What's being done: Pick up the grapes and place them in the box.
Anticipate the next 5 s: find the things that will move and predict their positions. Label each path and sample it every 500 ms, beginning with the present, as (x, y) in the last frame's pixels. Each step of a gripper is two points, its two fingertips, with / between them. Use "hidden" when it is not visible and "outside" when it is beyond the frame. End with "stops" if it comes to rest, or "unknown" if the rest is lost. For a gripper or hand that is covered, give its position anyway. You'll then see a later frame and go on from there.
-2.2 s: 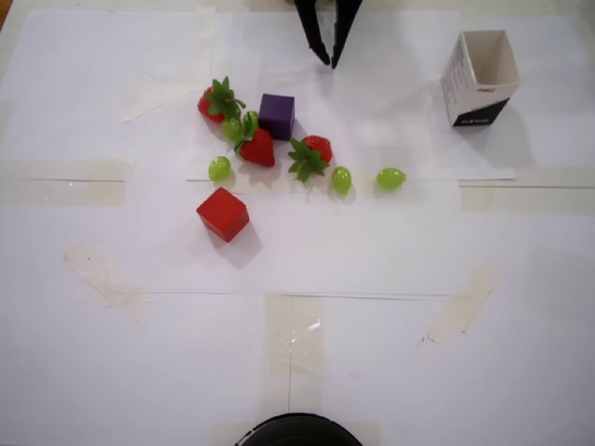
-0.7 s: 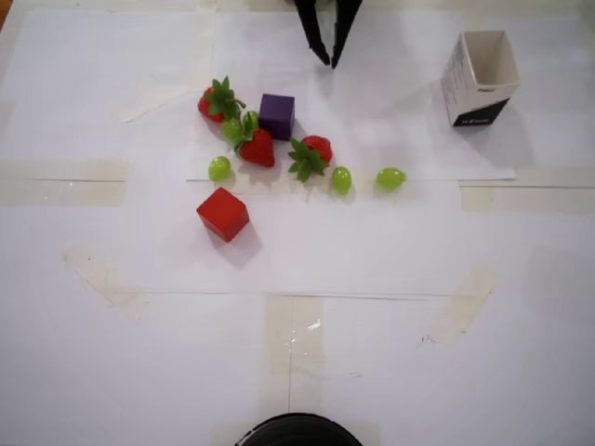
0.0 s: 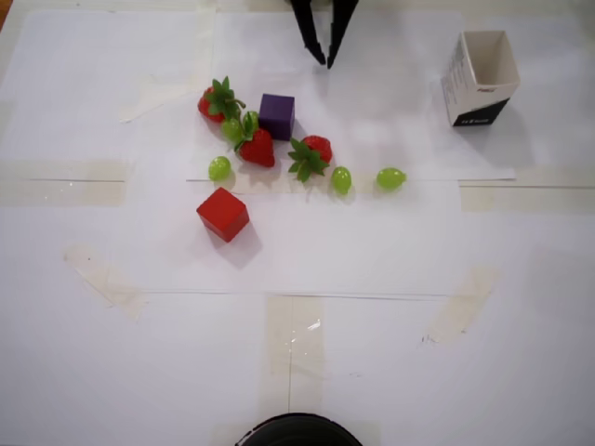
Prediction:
green grape: (391, 178) (391, 178) (391, 178) (391, 178) (391, 178) (393, 176) (396, 170) (424, 127) (454, 88) (478, 59) hidden
black robot gripper: (323, 63)/(329, 67) (336, 35)/(344, 39) (358, 98)/(366, 101) (370, 158)/(391, 146) (371, 190)/(407, 165) (378, 187)/(406, 169) (387, 180)/(407, 168) (416, 137)/(432, 127) (450, 90)/(468, 77) (471, 56)/(495, 39) (426, 85)/(463, 61)

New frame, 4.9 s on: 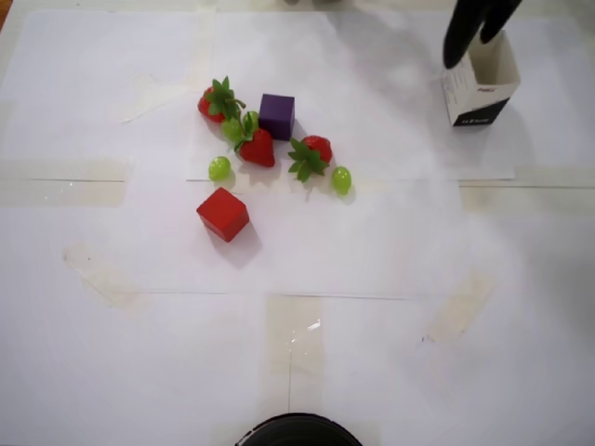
green grape: (341, 180) (341, 180) (344, 179) (346, 177) (371, 194) (399, 208) (434, 211) (463, 212) stops
black robot gripper: (449, 67)/(484, 42) (333, 157)/(377, 139) (329, 174)/(369, 159) (325, 191)/(362, 178) (334, 201)/(374, 187) (352, 210)/(397, 193) (413, 214)/(462, 194) (458, 216)/(509, 195) (437, 216)/(482, 199) (440, 216)/(478, 203) (453, 219)/(486, 207)

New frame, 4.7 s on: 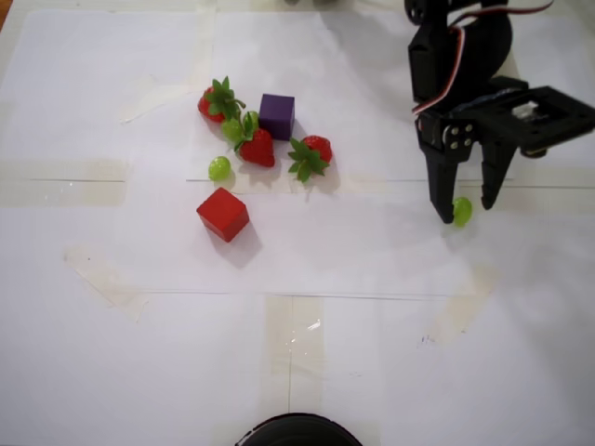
green grape: (461, 211) (467, 211) (472, 211) (478, 144) (508, 27) hidden hidden hidden hidden hidden hidden
white and black cardboard box: (481, 78) (481, 78) (481, 78) (481, 78) (481, 78) (473, 81) (469, 82) stops
black robot gripper: (448, 222)/(487, 208) (456, 217)/(485, 207) (463, 212)/(482, 205) (470, 145)/(489, 135) (501, 27)/(521, 13) (468, 78)/(496, 62) (370, 98)/(409, 87) (263, 131)/(312, 126) (195, 165)/(243, 169) (191, 170)/(237, 176) (215, 173)/(243, 177)

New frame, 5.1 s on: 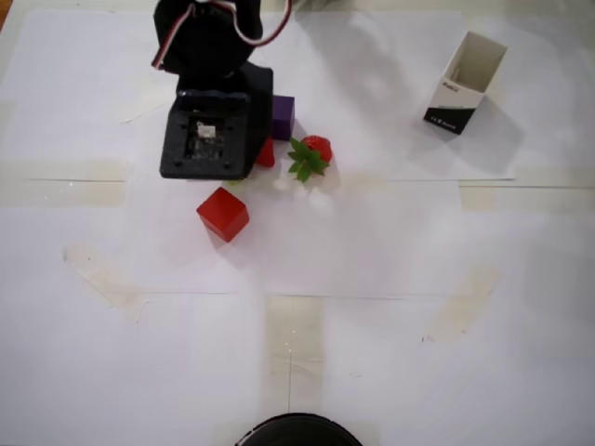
green grape: (233, 172) (319, 110) (411, 78) (468, 69) (470, 84) stops
black robot gripper: (221, 174)/(244, 177) (306, 120)/(333, 114) (399, 88)/(423, 77) (447, 71)/(480, 52) (366, 80)/(418, 59) (210, 116)/(262, 106) (212, 129)/(262, 116) (212, 131)/(261, 119) (222, 133)/(262, 119) (235, 133)/(263, 121) (243, 133)/(264, 123)

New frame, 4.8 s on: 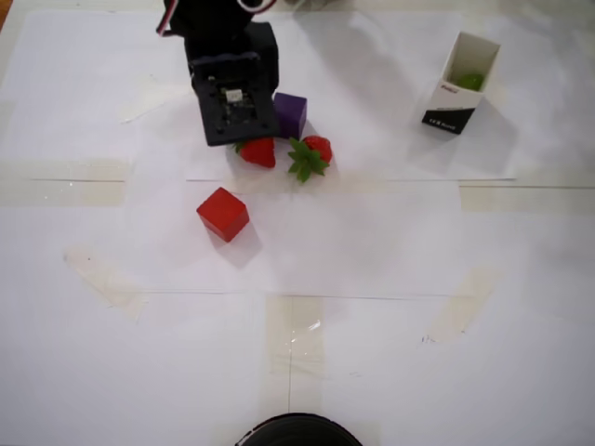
green grape: hidden hidden (435, 7) (468, 45) (459, 80) stops
green grape: hidden hidden (262, 110) (260, 110) (260, 110) (260, 110) (260, 110) (263, 109) (269, 108) (276, 101) (276, 93)
red strawberry: (256, 149) (246, 147) (239, 146) stops
black robot gripper: (243, 133)/(264, 123) outside outside (449, 51)/(475, 33) (405, 78)/(450, 52) (344, 94)/(387, 70) (282, 109)/(325, 88) (248, 119)/(287, 100) (256, 121)/(285, 103) (268, 116)/(287, 102) (269, 106)/(284, 99)

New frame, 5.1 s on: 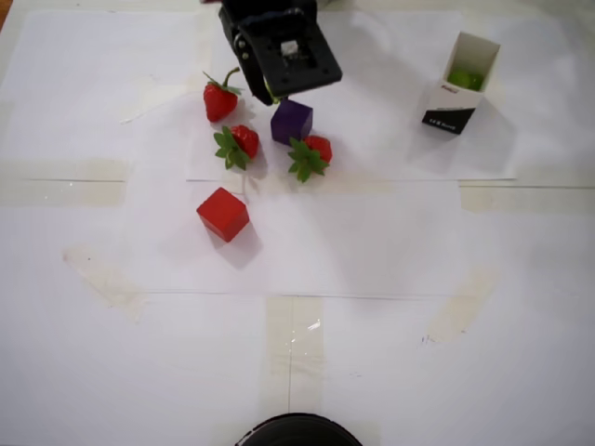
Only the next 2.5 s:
green grape: (275, 91) (424, 19) (452, 62) (470, 88) stops
black robot gripper: (269, 104)/(284, 98) (416, 37)/(431, 33) (447, 60)/(473, 45) (459, 55)/(483, 40) (402, 36)/(413, 35) (332, 51)/(339, 55)

